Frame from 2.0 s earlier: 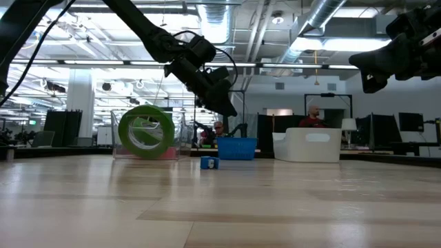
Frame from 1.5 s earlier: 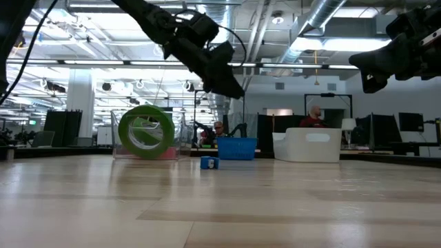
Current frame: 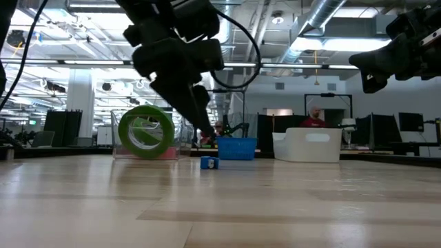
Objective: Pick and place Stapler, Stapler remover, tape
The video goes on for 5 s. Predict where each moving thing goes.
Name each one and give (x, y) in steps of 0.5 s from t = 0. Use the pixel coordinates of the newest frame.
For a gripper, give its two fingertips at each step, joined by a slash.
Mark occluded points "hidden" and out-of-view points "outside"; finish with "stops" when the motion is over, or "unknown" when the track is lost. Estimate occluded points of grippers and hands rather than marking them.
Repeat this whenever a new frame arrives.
small blue stapler: (209, 163) (209, 163) (209, 163) (209, 163) (209, 163) (209, 163) (209, 163) (210, 163) (212, 152) (215, 123) (216, 102)
robot's left gripper: (211, 133)/(200, 123) (207, 139)/(195, 138) (216, 127)/(207, 124) (218, 136)/(212, 137) (216, 149)/(208, 152) (212, 162)/(204, 169) (211, 164)/(204, 168) (210, 165)/(205, 168) (209, 163)/(205, 166) (216, 127)/(215, 126) (214, 106)/(215, 104)

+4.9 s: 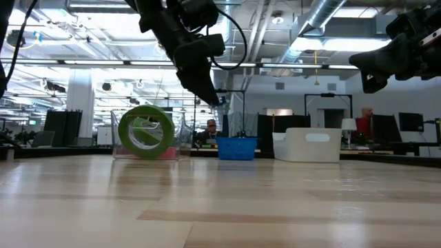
small blue stapler: (218, 101) (211, 106) (219, 91) (227, 75) (235, 94) hidden hidden hidden hidden hidden hidden
robot's left gripper: (215, 105)/(216, 103) (208, 109)/(210, 108) (210, 97)/(214, 97) (223, 79)/(228, 78) (232, 95)/(237, 95) (232, 105)/(239, 106) (233, 96)/(242, 96) (246, 78)/(250, 76) (234, 92)/(235, 91) (188, 87)/(186, 86) (153, 91)/(153, 91)

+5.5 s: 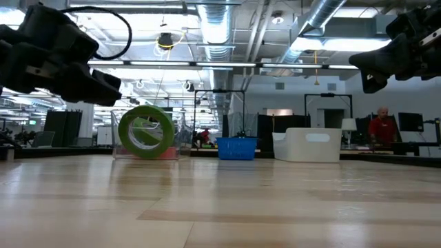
robot's left gripper: (121, 94)/(120, 94) (121, 76)/(121, 76) (111, 70)/(111, 69) (105, 62)/(105, 62) (102, 56)/(102, 56) (97, 40)/(97, 40) (98, 41)/(98, 41) (108, 48)/(108, 48) (116, 55)/(116, 55) stops

